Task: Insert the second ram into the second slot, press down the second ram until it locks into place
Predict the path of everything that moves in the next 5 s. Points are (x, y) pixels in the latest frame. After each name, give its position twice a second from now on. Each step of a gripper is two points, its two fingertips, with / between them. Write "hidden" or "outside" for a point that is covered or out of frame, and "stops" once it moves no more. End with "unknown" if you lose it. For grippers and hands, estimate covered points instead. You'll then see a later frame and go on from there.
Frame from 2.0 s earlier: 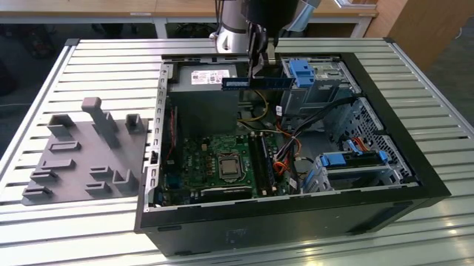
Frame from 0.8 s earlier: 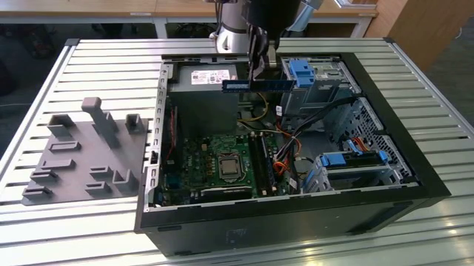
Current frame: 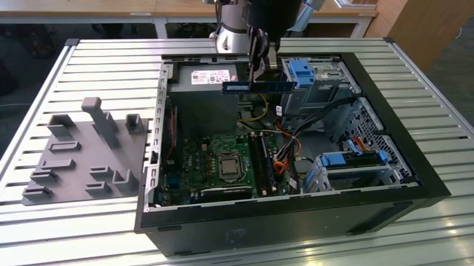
blue RAM stick: (259, 88) (259, 89) (260, 90) (260, 92) (260, 92) (261, 93) (261, 93) (262, 94) (262, 98) (263, 100) (263, 101)
gripper: (255, 88)/(256, 89) (256, 89)/(256, 91) (256, 90)/(256, 92) (256, 91)/(257, 93) (256, 92)/(257, 93) (257, 92)/(257, 94) (257, 93)/(258, 94) (258, 95)/(258, 97) (259, 98)/(259, 100) stops

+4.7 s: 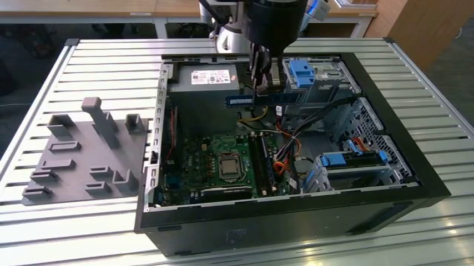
blue RAM stick: (263, 100) (263, 102) (264, 104) (264, 106) (264, 107) (264, 109) stops
gripper: (259, 101)/(260, 102) (260, 102)/(260, 104) (260, 104)/(261, 106) (260, 106)/(261, 108) (261, 108)/(261, 109) stops

